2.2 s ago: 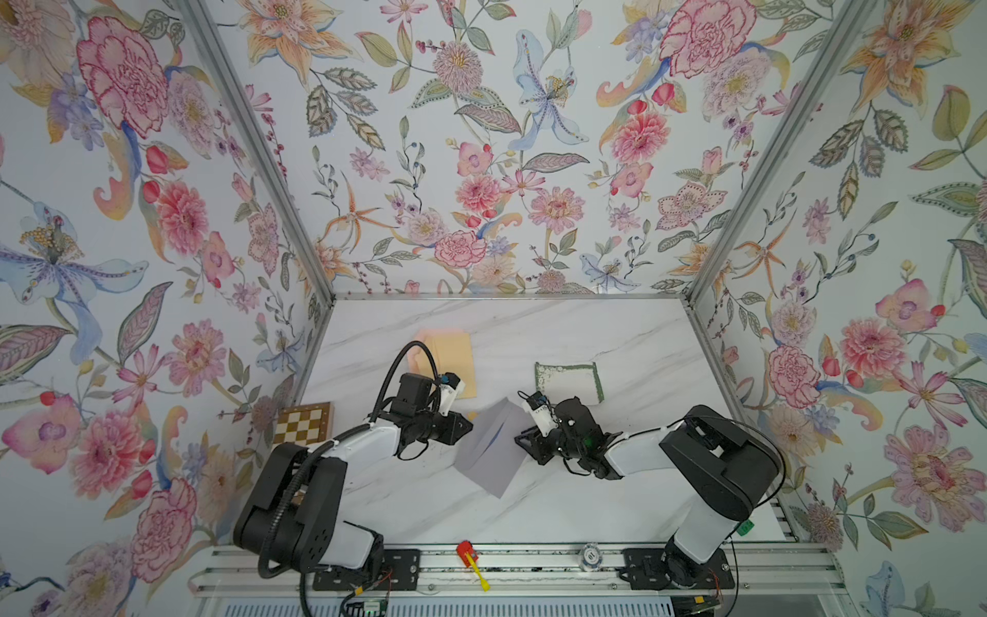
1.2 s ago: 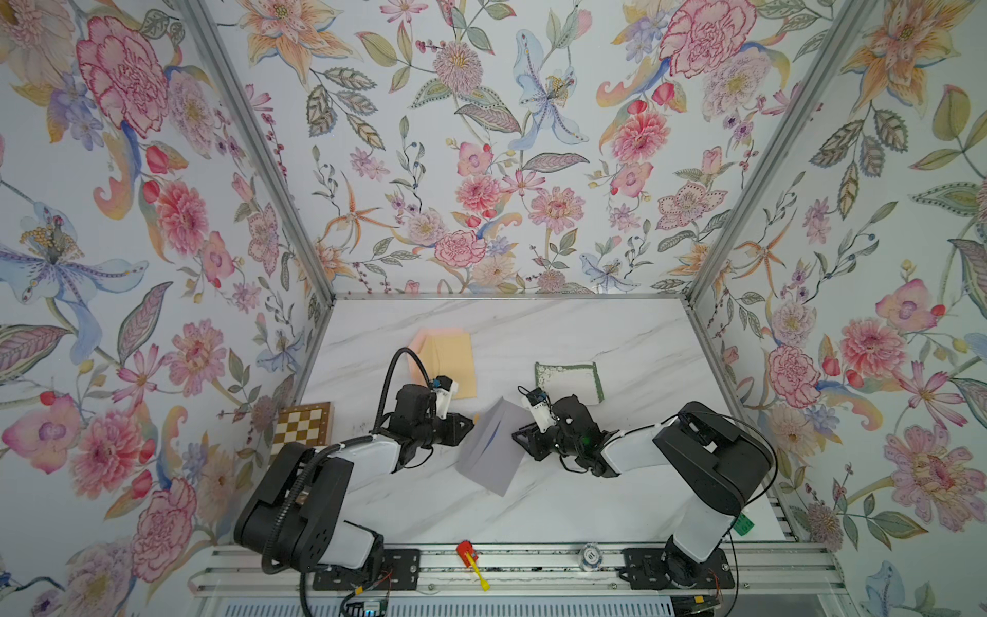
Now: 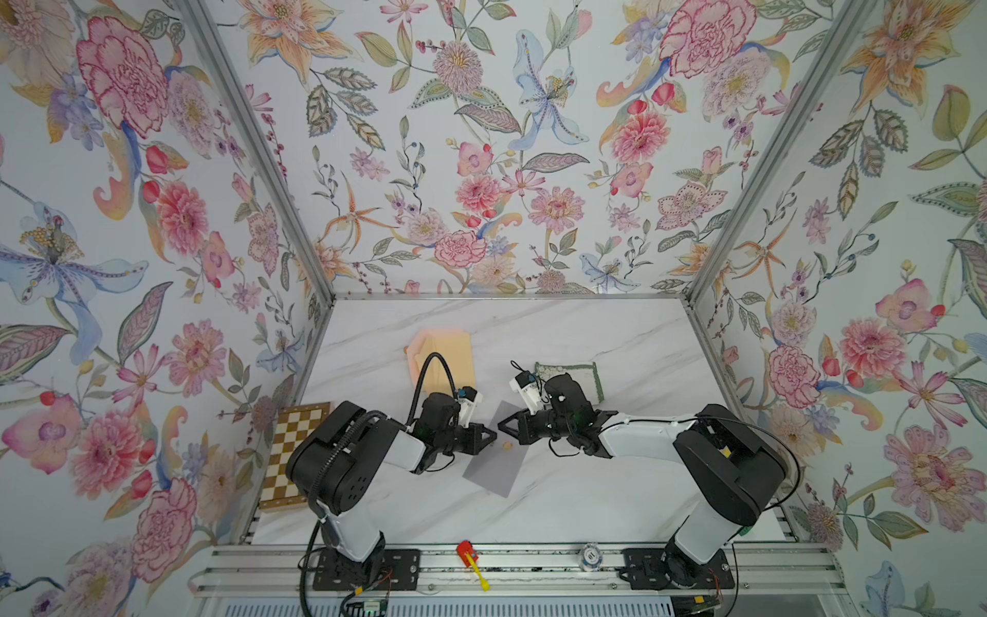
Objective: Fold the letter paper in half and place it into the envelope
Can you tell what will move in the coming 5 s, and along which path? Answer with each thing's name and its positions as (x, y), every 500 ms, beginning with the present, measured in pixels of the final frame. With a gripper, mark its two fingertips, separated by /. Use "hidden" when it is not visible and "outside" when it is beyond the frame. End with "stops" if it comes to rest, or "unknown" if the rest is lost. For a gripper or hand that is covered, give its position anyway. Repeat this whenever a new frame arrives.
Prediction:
grey envelope: (500, 449) (498, 447) (499, 446) (499, 446) (500, 446) (500, 446) (500, 446) (492, 450) (478, 454) (450, 458) (441, 457)
left gripper: (497, 433)/(497, 438) (495, 433)/(495, 437) (494, 429)/(494, 432) (495, 428)/(495, 431) (495, 432)/(495, 435) (492, 426)/(492, 429) (478, 409)/(478, 413) (471, 409)/(471, 413) (467, 408)/(467, 413) (459, 413)/(459, 416) (457, 410)/(457, 414)
right gripper: (498, 427)/(498, 424) (503, 449)/(503, 444) (503, 445)/(503, 442) (501, 441)/(501, 437) (499, 437)/(499, 433) (502, 438)/(502, 435) (510, 421)/(510, 418) (506, 433)/(505, 429) (492, 447)/(490, 442) (463, 444)/(463, 440) (472, 422)/(472, 419)

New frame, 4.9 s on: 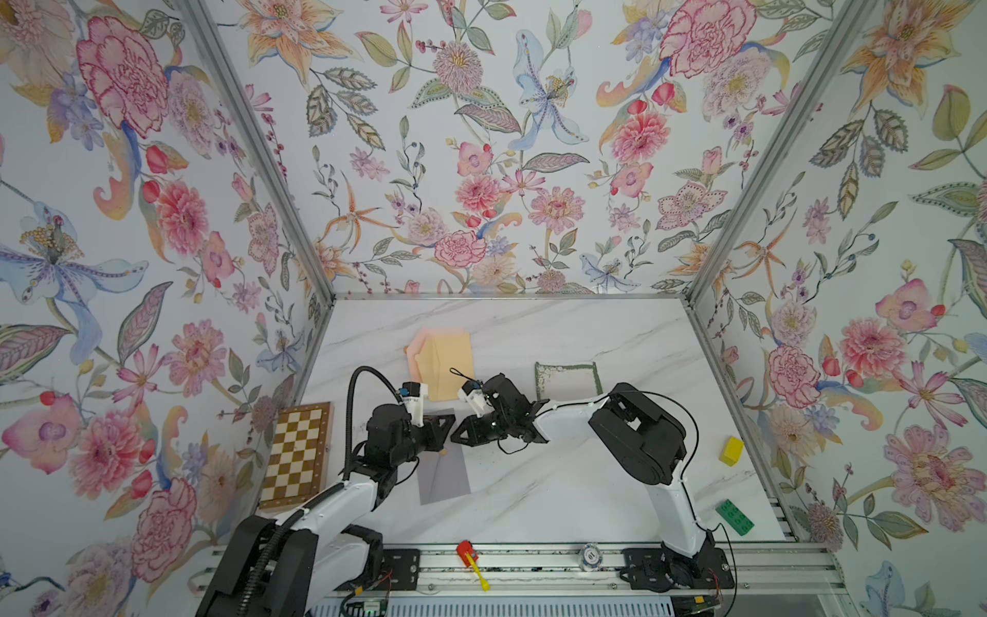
green-bordered letter paper: (568, 384) (567, 384) (566, 385) (554, 397) stops
left gripper: (455, 415)/(455, 420) (464, 397)/(464, 402) (484, 393)/(484, 396) (495, 398)/(495, 402) (515, 400)/(515, 405) (529, 405)/(529, 410) stops
right gripper: (450, 440)/(450, 437) (525, 383)/(525, 379) (551, 390)/(551, 387) (545, 405)/(545, 401) (564, 391)/(564, 387) (576, 408)/(576, 405) (573, 422)/(573, 419) (572, 422)/(572, 419) (571, 423)/(571, 420) (570, 422)/(570, 419) (573, 415)/(573, 412)

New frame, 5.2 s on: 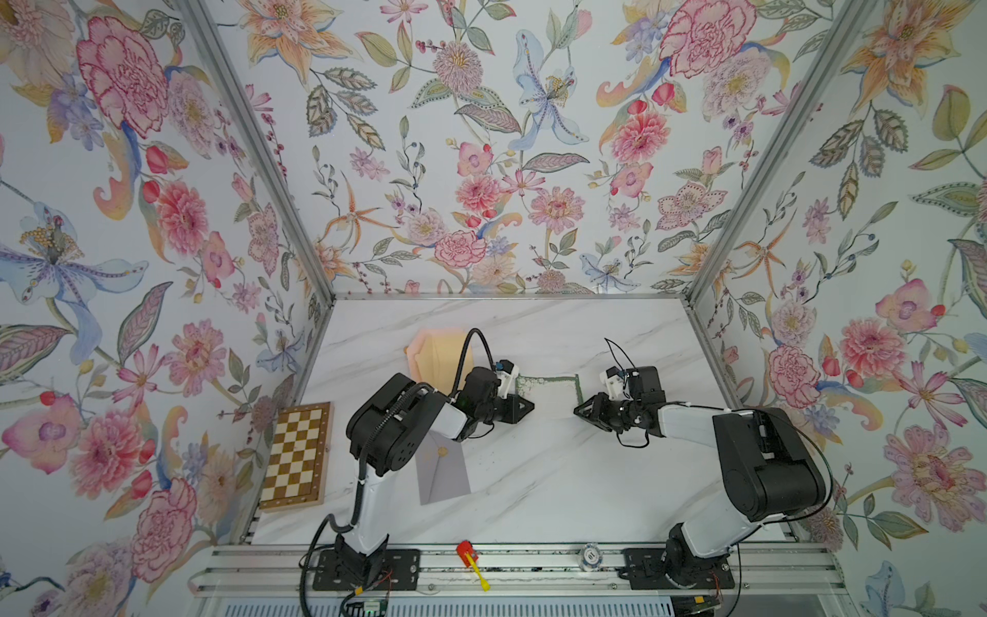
green-bordered letter paper: (549, 396) (549, 396) (549, 395) (546, 400) (544, 411) (542, 428) (540, 444) (535, 440) stops
left gripper: (534, 404)/(534, 407) (534, 404)/(534, 407) (535, 403)/(535, 406) (523, 406)/(523, 410) (514, 410)/(514, 415) (512, 413)/(512, 418) (510, 416)/(510, 421) (515, 418)/(515, 423) (514, 424)/(514, 429) stops
right gripper: (574, 412)/(574, 409) (572, 407)/(572, 404) (572, 404)/(572, 401) (569, 408)/(569, 405) (568, 418)/(568, 414) (568, 435)/(568, 432) (568, 453)/(568, 450) (563, 450)/(563, 446) stops

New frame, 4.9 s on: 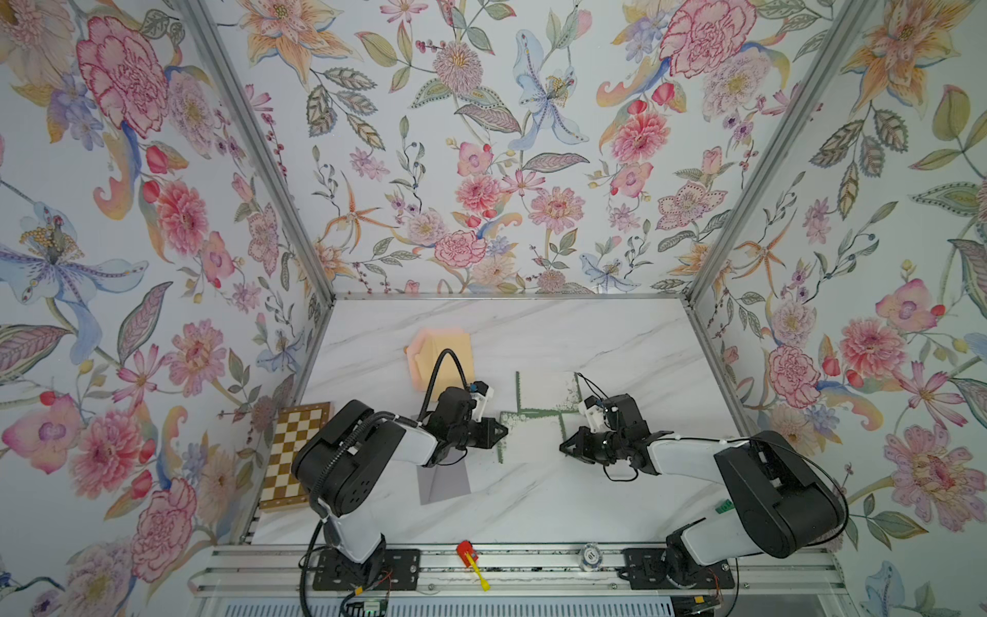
left gripper: (507, 427)/(507, 432) (523, 420)/(523, 424) (533, 422)/(533, 427) (547, 426)/(547, 431) (549, 430)/(549, 434) (546, 434)/(546, 437) (546, 433)/(546, 438) (547, 432)/(547, 437) (546, 440)/(545, 444) (543, 444)/(542, 449) (538, 447)/(538, 451)
right gripper: (560, 449)/(560, 444) (554, 447)/(554, 444) (552, 447)/(552, 444) (552, 447)/(552, 444) (555, 449)/(555, 442) (558, 450)/(558, 439) (558, 449)/(558, 438) (561, 445)/(561, 438) (554, 417)/(554, 412) (546, 417)/(546, 412) (542, 428)/(542, 424)

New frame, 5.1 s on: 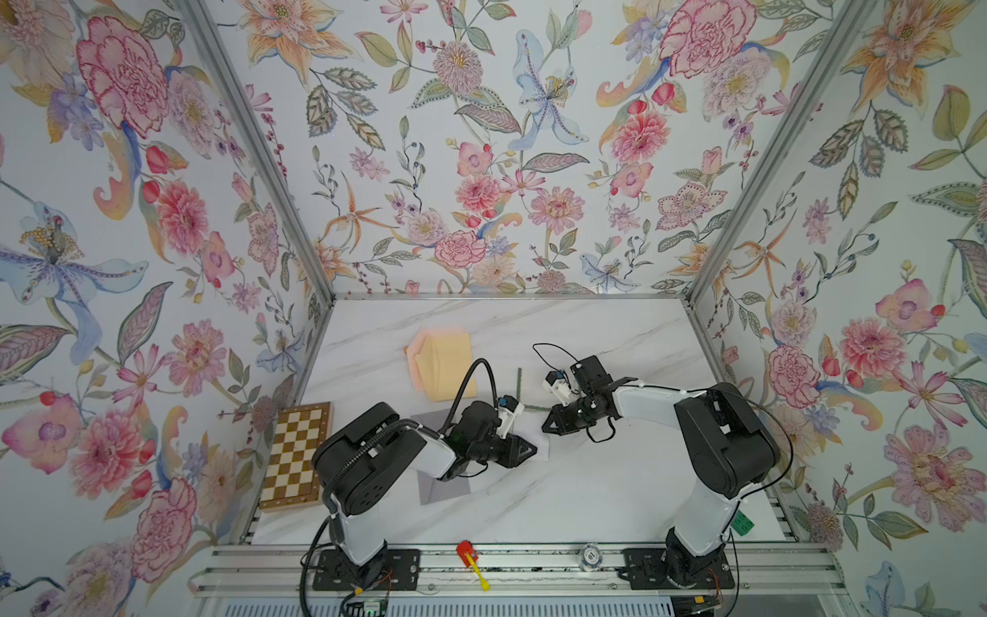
left gripper: (537, 447)/(537, 452) (529, 436)/(529, 441) (531, 426)/(531, 430) (530, 435)/(530, 439) (527, 446)/(527, 450) (527, 446)/(527, 450) (527, 446)/(527, 450) (527, 446)/(527, 450) (527, 446)/(527, 450) (535, 432)/(535, 437) (534, 425)/(533, 430)
right gripper: (541, 430)/(541, 426) (544, 451)/(544, 446) (541, 428)/(541, 423) (530, 422)/(530, 417) (519, 423)/(519, 419) (514, 427)/(514, 424) (520, 426)/(520, 422) (531, 423)/(531, 420) (552, 417)/(552, 413) (568, 428)/(568, 423) (557, 447)/(557, 442)

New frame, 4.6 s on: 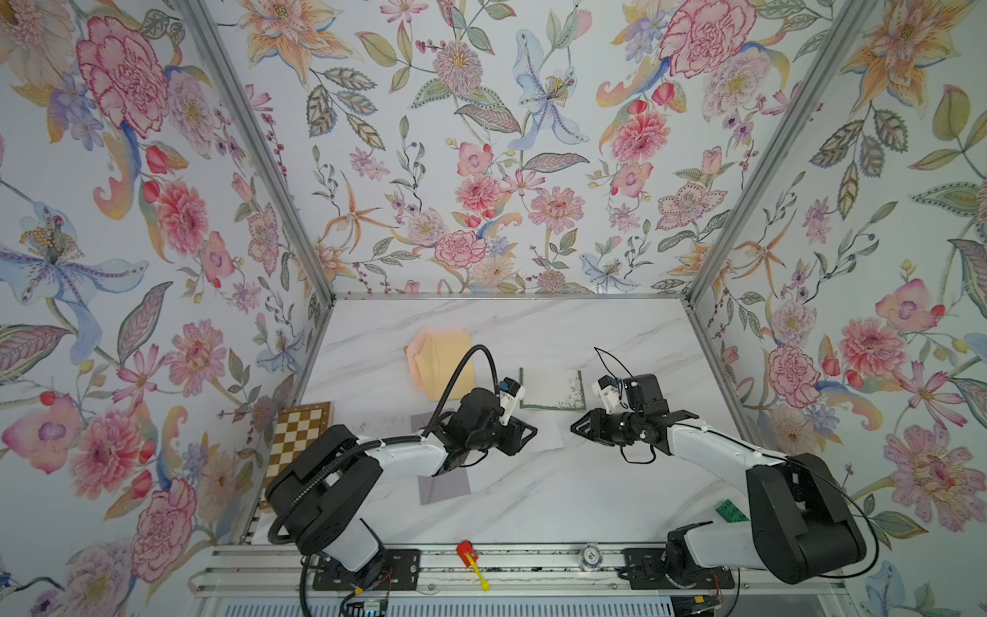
right gripper: (571, 430)/(571, 426) (554, 451)/(554, 446) (549, 456)/(548, 449) (551, 449)/(550, 441) (554, 445)/(552, 436) (557, 443)/(554, 433) (559, 440)/(555, 430) (559, 440)/(555, 431) (556, 442)/(553, 435) (552, 444)/(551, 438) (544, 443)/(544, 438)

